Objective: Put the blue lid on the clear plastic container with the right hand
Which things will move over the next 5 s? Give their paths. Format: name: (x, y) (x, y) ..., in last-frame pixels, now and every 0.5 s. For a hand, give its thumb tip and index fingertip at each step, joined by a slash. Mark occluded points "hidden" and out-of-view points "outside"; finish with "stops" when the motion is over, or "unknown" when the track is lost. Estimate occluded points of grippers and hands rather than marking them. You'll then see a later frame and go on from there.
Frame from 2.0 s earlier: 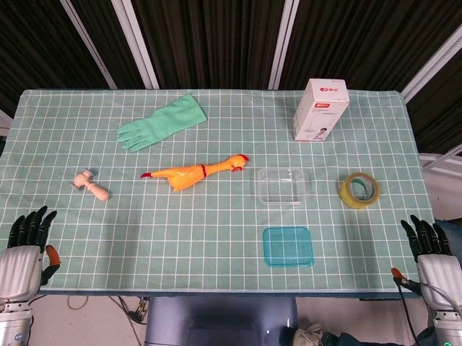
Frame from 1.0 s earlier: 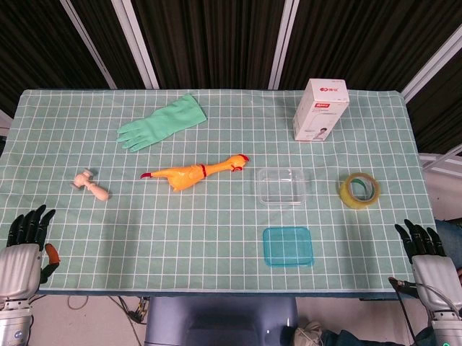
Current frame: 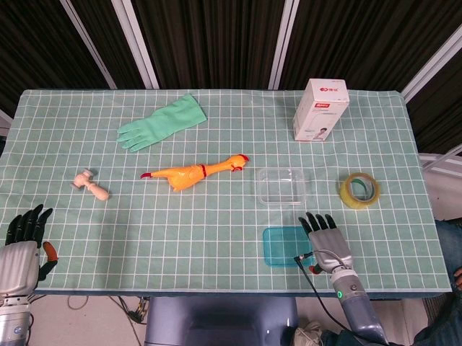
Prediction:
right robot hand: (310, 267)/(300, 218) (297, 265)/(285, 216) (291, 270)/(279, 222) (286, 270)/(276, 222) stops

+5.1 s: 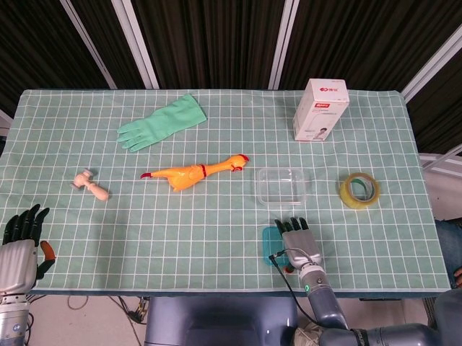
blue plastic lid: (287, 246) (285, 245) (288, 243) (302, 233) (311, 199) (302, 184) (290, 182) (283, 184) (280, 185) stops
left robot hand: (43, 241)/(48, 208) (43, 241)/(48, 208) (43, 241)/(48, 208) (43, 241)/(49, 208) (42, 239)/(47, 206) (39, 237)/(43, 204) (38, 236)/(42, 204) stops
right robot hand: (285, 269)/(276, 220) (284, 269)/(274, 220) (286, 267)/(276, 218) (300, 259)/(292, 205) (309, 224)/(302, 172) (301, 206)/(293, 156) (290, 204)/(280, 155) (282, 205)/(272, 158) (278, 205)/(269, 159) stops

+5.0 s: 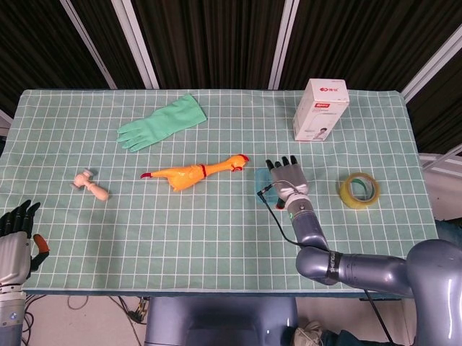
right robot hand: (277, 207)/(267, 161) (279, 205)/(269, 159) (280, 205)/(270, 159) (282, 207)/(272, 160) (282, 207)/(274, 160) (282, 207)/(274, 160) (284, 208)/(276, 162) (292, 204)/(284, 160) (296, 190)/(295, 176) (299, 187)/(298, 179) (302, 187)/(301, 181)

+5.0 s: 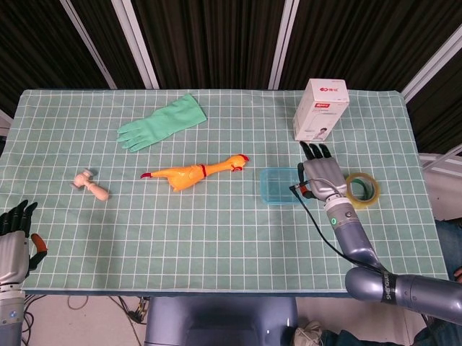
right robot hand: (302, 187)/(301, 181) (303, 199)/(302, 193) (299, 200)/(298, 195) (300, 202)/(299, 197) (299, 201)/(298, 197) (297, 190)/(297, 185) (296, 170)/(296, 166) stops

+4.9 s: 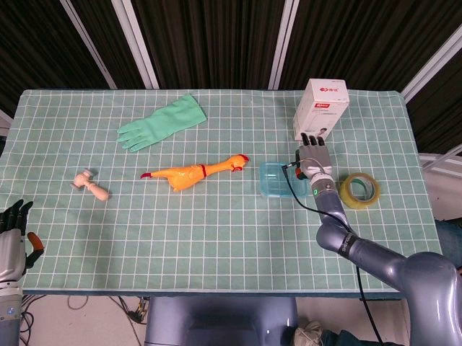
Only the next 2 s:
right robot hand: (297, 169)/(297, 166) (296, 171)/(296, 167) (295, 172)/(295, 168) (300, 165)/(300, 125) (372, 206)/(384, 161)

